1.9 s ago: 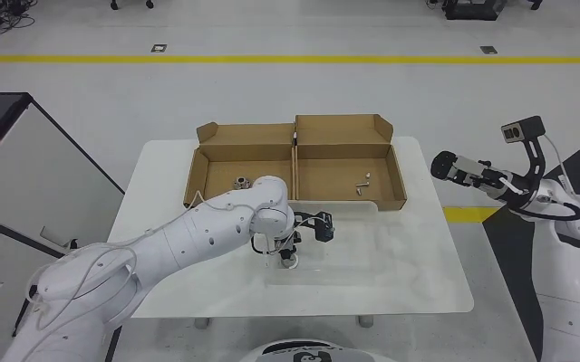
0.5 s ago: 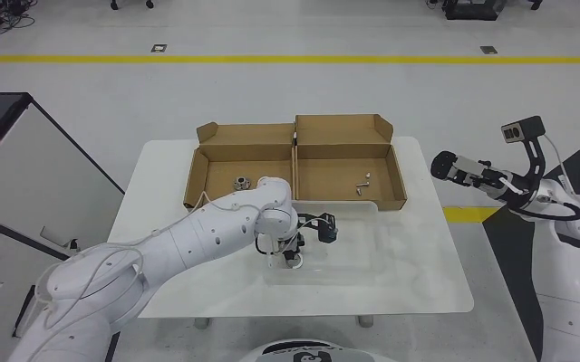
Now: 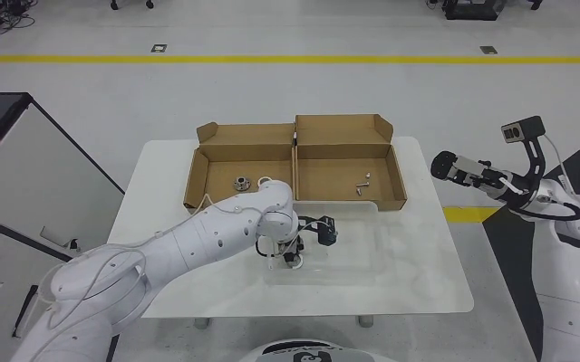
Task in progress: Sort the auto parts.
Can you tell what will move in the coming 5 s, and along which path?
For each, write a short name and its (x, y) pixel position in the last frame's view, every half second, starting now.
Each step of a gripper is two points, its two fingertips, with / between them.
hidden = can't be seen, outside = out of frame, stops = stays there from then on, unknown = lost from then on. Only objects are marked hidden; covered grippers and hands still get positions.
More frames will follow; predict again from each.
silver metal ring: (295, 261) (298, 253) (302, 245) (312, 231) (333, 197) (307, 167) (247, 147) (196, 122) (200, 97) (220, 112) (203, 118)
robot's left gripper: (293, 247)/(293, 261) (301, 242)/(301, 243) (305, 233)/(305, 234) (304, 232)/(304, 233) (339, 187)/(339, 188) (339, 146)/(339, 147) (262, 139)/(260, 140) (222, 108)/(220, 109) (228, 85)/(226, 86) (284, 112)/(283, 113) (213, 96)/(210, 97)

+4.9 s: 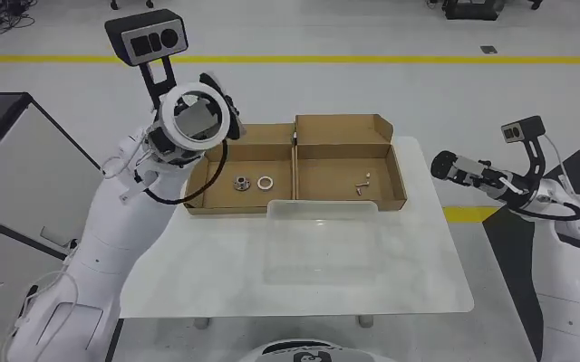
silver metal ring: (195, 116) (236, 124) (232, 123) (161, 109) (168, 108) (269, 127) (283, 148) (262, 166) (239, 165) (235, 164) (235, 164)
robot's left gripper: (229, 106)/(227, 107) (241, 103)/(240, 103) (270, 123)/(269, 124) (198, 96)/(195, 98) (205, 96)/(203, 97) (298, 121)/(298, 121) (284, 155)/(285, 156) (260, 168)/(261, 169) (232, 162)/(232, 163) stops

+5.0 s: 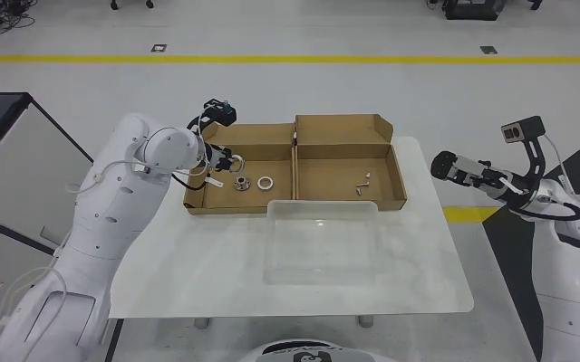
silver metal ring: (235, 164) (233, 171) (232, 176) (232, 182) (229, 185) stops
robot's left gripper: (229, 162)/(230, 162) (228, 170)/(228, 170) (228, 180)/(229, 180) (227, 182)/(227, 182) (222, 189)/(223, 189) (219, 187)/(220, 187) (209, 189)/(230, 189) (203, 176)/(245, 175) (227, 156)/(261, 162) (231, 169)/(243, 200) (226, 177)/(227, 219)

